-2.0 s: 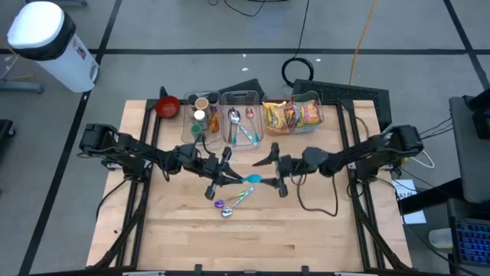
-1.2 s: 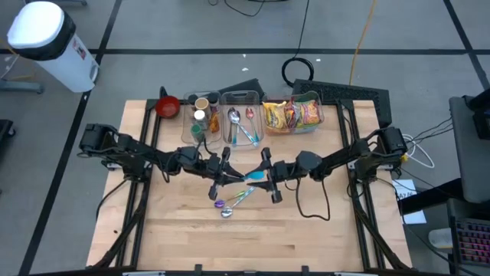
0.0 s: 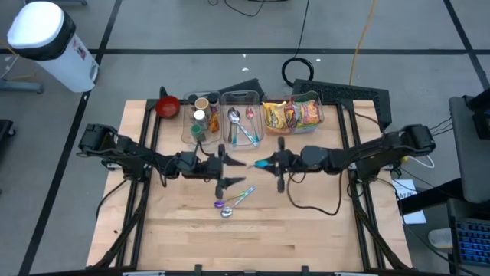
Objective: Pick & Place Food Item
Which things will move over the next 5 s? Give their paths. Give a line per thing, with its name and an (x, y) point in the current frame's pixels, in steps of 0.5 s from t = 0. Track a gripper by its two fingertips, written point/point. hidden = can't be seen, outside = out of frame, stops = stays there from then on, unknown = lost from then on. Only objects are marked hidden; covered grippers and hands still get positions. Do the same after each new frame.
teal spoon: (258, 165) (257, 158) (257, 155) (254, 151) (248, 140) (240, 128) stops
robot's left gripper: (246, 166)/(246, 179) (258, 149)/(261, 163) (260, 142)/(264, 155) (261, 146)/(262, 146) (245, 112)/(245, 112) (241, 116)/(241, 116) (241, 118)/(242, 119) (235, 103)/(239, 111) (230, 123)/(235, 138) (216, 186)/(219, 199) (224, 190)/(226, 203)
robot's right gripper: (255, 167)/(255, 166) (260, 152)/(261, 151) (260, 154)/(260, 153) (260, 154)/(261, 152) (260, 157)/(262, 151) stops

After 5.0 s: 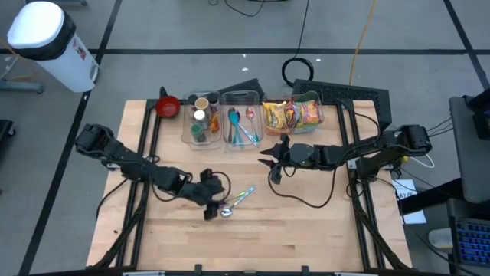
silver spoon with patterned handle: (237, 202) hidden hidden hidden hidden hidden (252, 188) hidden (261, 160) (261, 140) (258, 142)
small iridescent purple spoon: (229, 200) hidden hidden hidden hidden hidden hidden hidden (233, 189) stops
robot's left gripper: (224, 190)/(226, 203) (241, 191)/(242, 205) (242, 192)/(243, 205) (244, 201)/(243, 204) (249, 196)/(249, 197) (255, 186)/(255, 186) (255, 185)/(254, 186) (260, 175)/(260, 181) (243, 147)/(245, 153) (241, 140)/(244, 148) (239, 131)/(244, 143)
robot's right gripper: (258, 159)/(260, 153) (258, 159)/(260, 153) (259, 159)/(260, 153) (259, 160)/(260, 154) (261, 191)/(261, 182) (262, 193)/(262, 183) (262, 189)/(262, 188) (263, 186)/(263, 186) (273, 165)/(274, 164) (280, 147)/(281, 147) (276, 150)/(277, 149)

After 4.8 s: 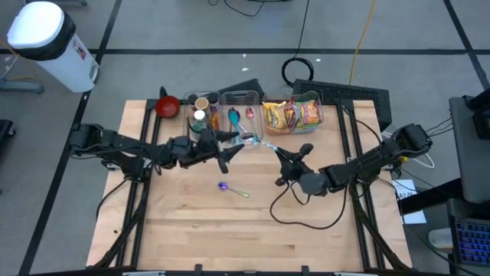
silver spoon with patterned handle: (259, 142) (257, 143) (256, 142) (256, 142) (254, 138) (244, 124) (234, 122) (238, 127) stops
robot's left gripper: (240, 133)/(244, 144) (239, 129)/(244, 139) (238, 126)/(243, 136) (244, 126)/(249, 136) (247, 132)/(247, 132) (242, 109)/(242, 109) (236, 105)/(236, 105) (247, 119)/(248, 119) (244, 112)/(245, 115) (240, 103)/(245, 113) (236, 148)/(239, 160)
robot's right gripper: (277, 150)/(277, 149) (275, 151)/(275, 150) (274, 150)/(274, 150) (274, 150)/(274, 149) (273, 151)/(274, 149) (264, 162)/(268, 153) (262, 166)/(265, 156) stops

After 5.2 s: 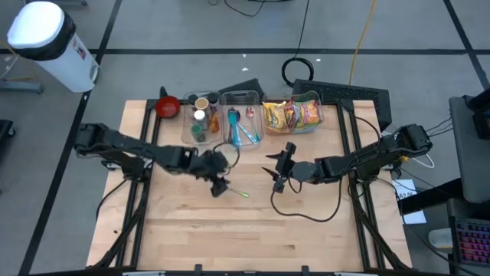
small iridescent purple spoon: (233, 189) (233, 189) (233, 189) (234, 189) (238, 193) (243, 191) (232, 161) hidden hidden hidden hidden
robot's left gripper: (227, 169)/(231, 180) (213, 179)/(220, 186) (216, 182)/(223, 189) (218, 184)/(223, 188) (223, 188)/(223, 188) (232, 183)/(232, 184) (236, 133)/(236, 133) (237, 114)/(237, 114) (244, 131)/(244, 132) (247, 116)/(247, 120) (248, 108)/(249, 122)

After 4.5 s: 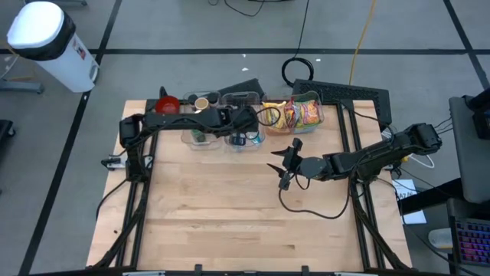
robot's left gripper: (247, 116)/(247, 120) (248, 108)/(249, 122) (236, 142)/(235, 159) (186, 133)/(189, 150) (173, 135)/(175, 149) (182, 142)/(183, 156) (181, 141)/(183, 155) (185, 142)/(187, 157) (192, 154)/(192, 168) stops
robot's right gripper: (268, 163)/(271, 153) (268, 163)/(271, 153) (272, 165)/(275, 155) (299, 155)/(302, 144) (308, 163)/(308, 152) (304, 162)/(304, 152) (308, 161)/(307, 151) (307, 160)/(306, 150) (307, 160)/(307, 150) (305, 162)/(305, 152) (303, 167)/(303, 157)

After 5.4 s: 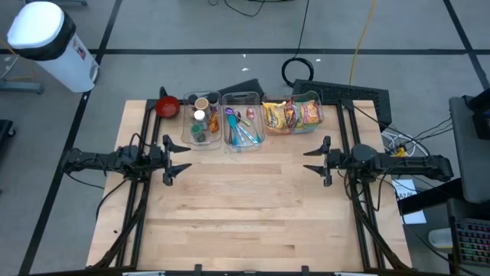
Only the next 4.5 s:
robot's right gripper: (303, 167)/(303, 158) (304, 172)/(303, 162) (305, 179)/(303, 169) stops

